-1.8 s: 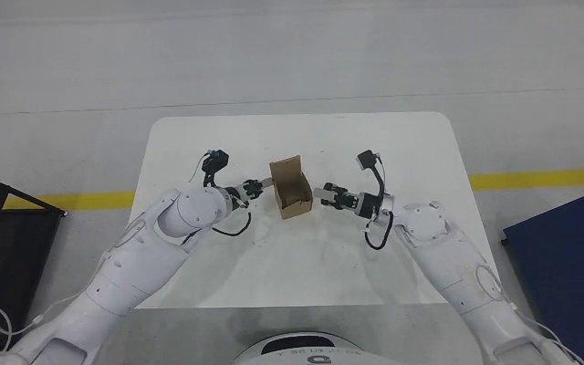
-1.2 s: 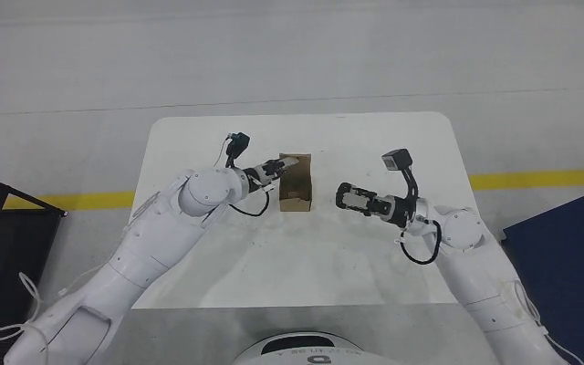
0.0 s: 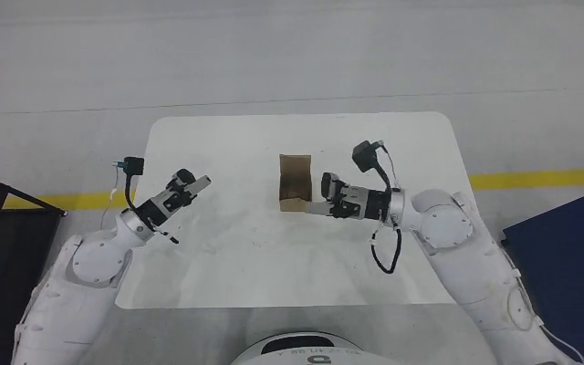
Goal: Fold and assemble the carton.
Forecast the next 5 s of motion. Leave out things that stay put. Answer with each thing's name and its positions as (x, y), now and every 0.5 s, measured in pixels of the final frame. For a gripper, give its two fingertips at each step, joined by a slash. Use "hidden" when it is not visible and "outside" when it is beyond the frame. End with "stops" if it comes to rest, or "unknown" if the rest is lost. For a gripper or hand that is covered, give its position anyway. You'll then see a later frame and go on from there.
brown cardboard carton: (296, 183) (296, 183) (296, 182) (296, 182) (309, 186) (330, 189) (341, 191) (346, 192) stops
robot's left gripper: (192, 176)/(209, 180) (203, 177)/(229, 177) (210, 179)/(234, 178) stops
robot's right gripper: (304, 211)/(316, 183) (278, 227)/(304, 173) (285, 207)/(298, 161) (286, 212)/(296, 169) (295, 202)/(295, 202) (325, 209)/(325, 208) (337, 225)/(358, 180) (331, 233)/(355, 181) (331, 223)/(339, 191) (333, 221)/(341, 189) (336, 224)/(343, 193)

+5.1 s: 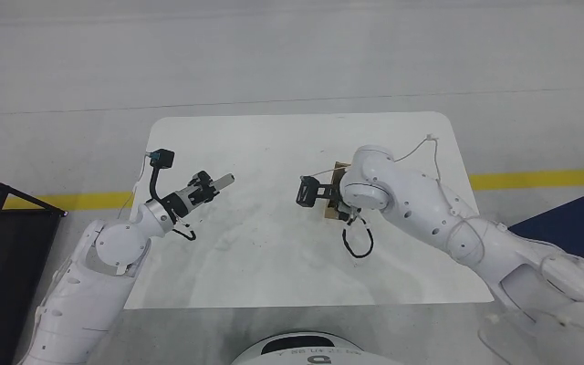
robot's right gripper: (337, 223)/(344, 194) (336, 225)/(341, 202) (335, 227)/(339, 207) (335, 226)/(340, 207) (335, 234)/(339, 216) (336, 234)/(341, 216) (330, 240)/(342, 198) (331, 236)/(345, 198) (329, 232)/(346, 196) (318, 230)/(330, 190) (318, 231)/(328, 186)

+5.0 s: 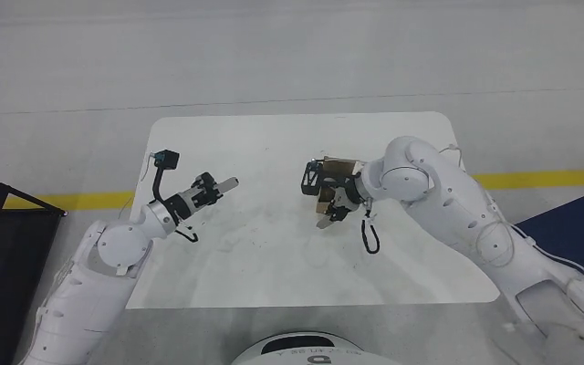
robot's left gripper: (213, 181)/(239, 181) (236, 189)/(270, 216) (250, 184)/(289, 200) (291, 171)/(320, 181) (306, 174)/(329, 183) (301, 175)/(337, 189) (313, 183)/(331, 190) (322, 185)/(322, 185) (292, 186)/(328, 200) (251, 181)/(291, 194) (251, 181)/(291, 194)
robot's right gripper: (318, 231)/(328, 186) (358, 226)/(361, 173) (358, 215)/(367, 169) (352, 214)/(363, 188) (344, 217)/(356, 192) (343, 221)/(354, 196) (343, 225)/(354, 199) (348, 219)/(354, 187) (353, 212)/(357, 180) (353, 188)/(364, 172) (349, 178)/(368, 169)

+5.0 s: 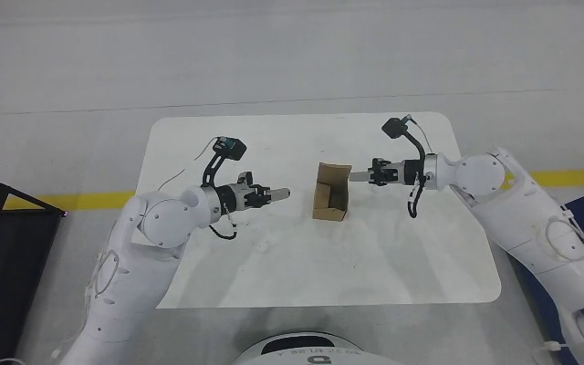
robot's right gripper: (349, 178)/(368, 169) (343, 190)/(370, 185) (349, 183)/(375, 187) (341, 191)/(365, 193) (347, 190)/(365, 192) (341, 195)/(357, 196) (333, 194)/(358, 193) (349, 190)/(368, 191) (345, 196)/(361, 197) (346, 193)/(346, 193) (328, 186)/(355, 176)

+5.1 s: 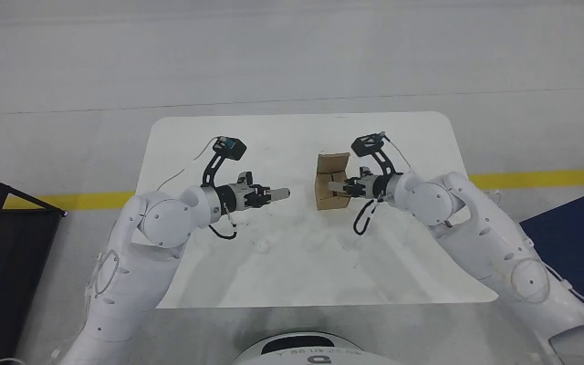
robot's left gripper: (251, 181)/(291, 194) (241, 149)/(286, 147) (267, 136)/(314, 135) (280, 129)/(328, 136) (301, 136)/(347, 150) (307, 150)/(351, 169) (305, 152)/(347, 174) (306, 155)/(348, 176) (302, 158)/(344, 178) stops
robot's right gripper: (326, 187)/(359, 176) (341, 209)/(373, 182) (336, 218)/(368, 186) (333, 208)/(368, 180) (335, 206)/(369, 180) (340, 202)/(371, 177) (356, 204)/(381, 173) (345, 208)/(371, 173) (336, 211)/(363, 173) (330, 205)/(353, 173) (339, 196)/(349, 182)

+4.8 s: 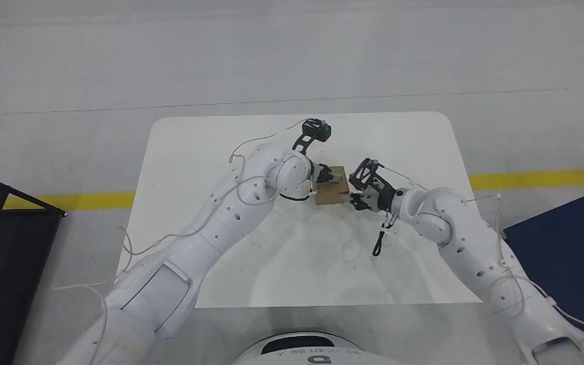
brown cardboard carton: (330, 185) (330, 183) (330, 183) (329, 183) (324, 183) (324, 186) (320, 191) (319, 193) (319, 193) (316, 196) (313, 199)
robot's left gripper: (300, 160)/(342, 179) (299, 157)/(341, 175) (274, 143)/(316, 153) (260, 155)/(299, 162) stops
robot's right gripper: (336, 197)/(350, 178) (344, 198)/(356, 180) (343, 219)/(365, 175) (331, 211)/(350, 162) (326, 180)/(336, 161) (332, 179)/(332, 179) (335, 221)/(347, 183) (315, 200)/(328, 168) (311, 194)/(323, 166) (318, 176)/(318, 175) (310, 210)/(329, 174)

